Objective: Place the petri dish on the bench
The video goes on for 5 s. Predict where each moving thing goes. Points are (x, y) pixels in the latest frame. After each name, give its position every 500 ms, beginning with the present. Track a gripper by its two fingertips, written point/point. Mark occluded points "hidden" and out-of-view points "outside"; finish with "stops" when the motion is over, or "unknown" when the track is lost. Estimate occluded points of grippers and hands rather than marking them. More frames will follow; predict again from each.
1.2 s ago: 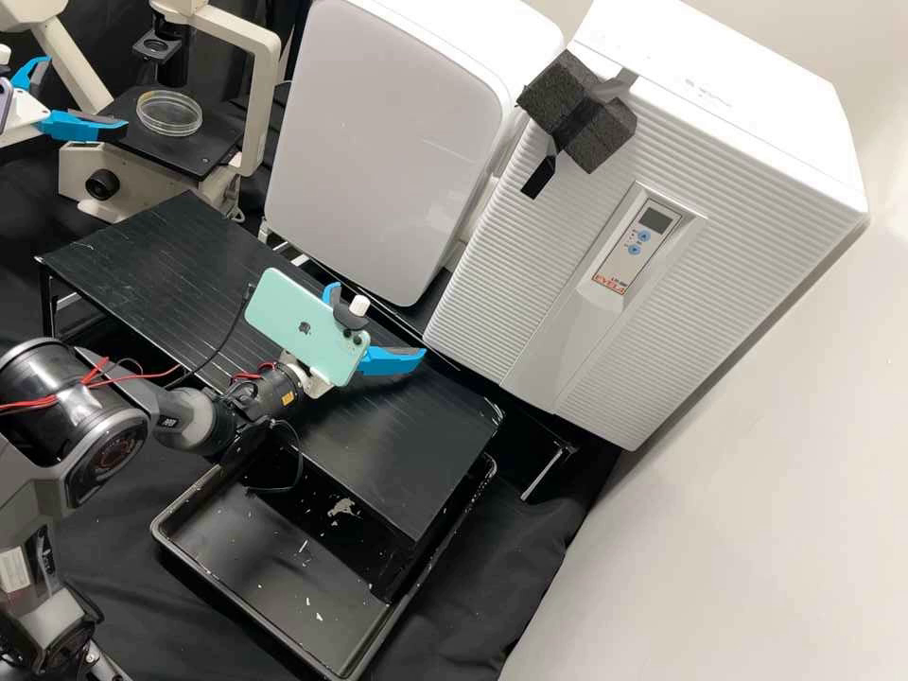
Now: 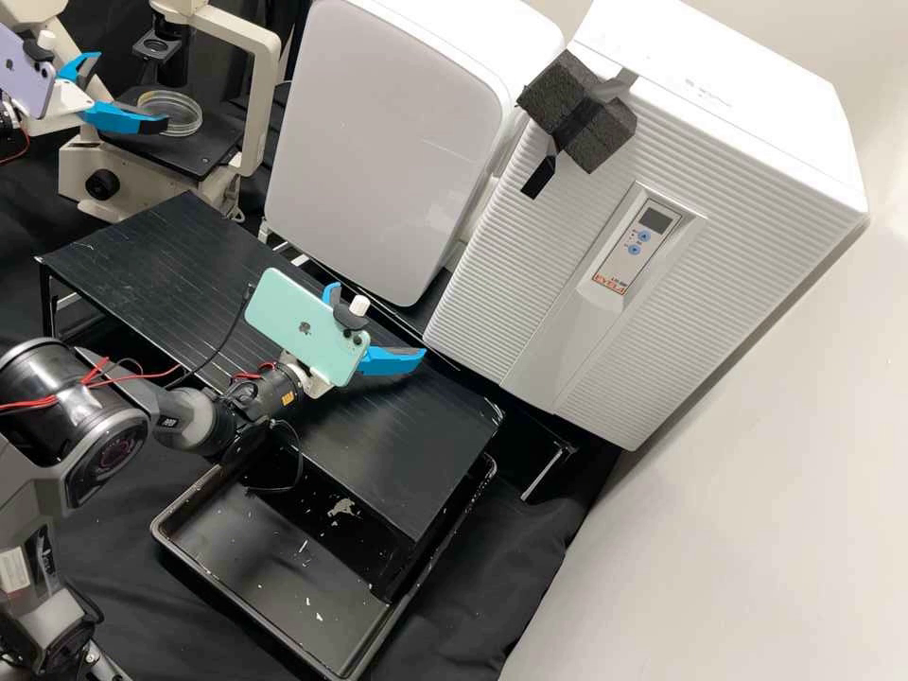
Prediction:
clear petri dish: (169, 112) (169, 112) (169, 112) (169, 112) (169, 112) (169, 112) (169, 112) (169, 112) (171, 112) (163, 110) (143, 104)
left gripper: (169, 122)/(101, 54) (182, 129)/(115, 68) (191, 133)/(125, 77) (196, 131)/(129, 73) (200, 131)/(133, 73) (203, 131)/(136, 74) (204, 130)/(140, 75) (201, 126)/(152, 80) (201, 126)/(155, 81) (192, 123)/(147, 80) (173, 116)/(127, 74)

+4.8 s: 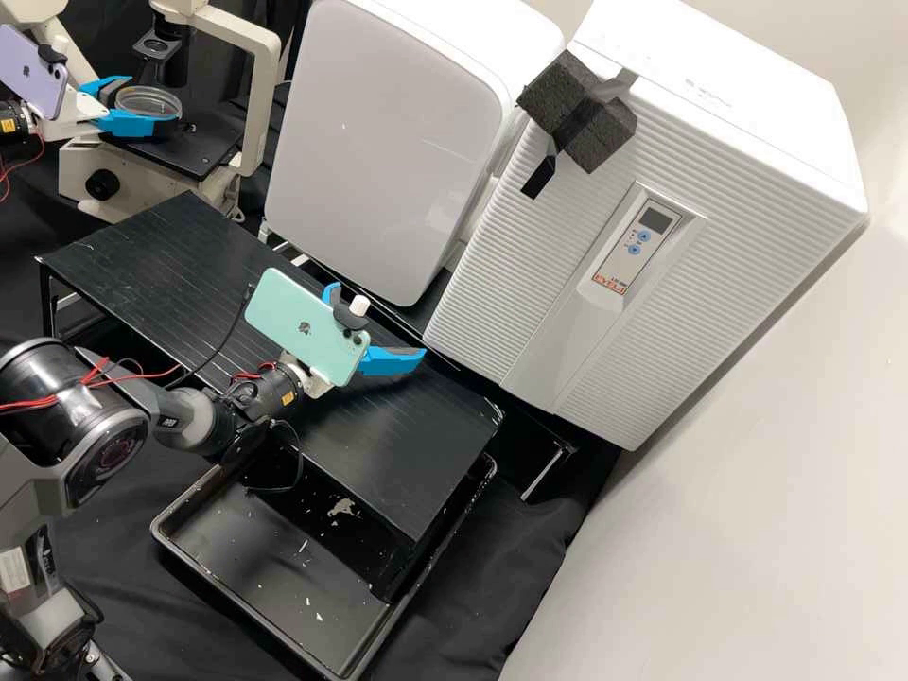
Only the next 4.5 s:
clear petri dish: (149, 106) (135, 99) (135, 97) (172, 136) (222, 212) (245, 269) (259, 292) (265, 306) (268, 315) (268, 315)
left gripper: (179, 119)/(133, 77) (165, 111)/(118, 70) (167, 107)/(119, 68) (200, 151)/(164, 103) (236, 238)/(230, 175) (253, 300)/(265, 235) (264, 323)/(281, 257) (269, 335)/(288, 271) (267, 344)/(289, 278) (257, 349)/(287, 275)

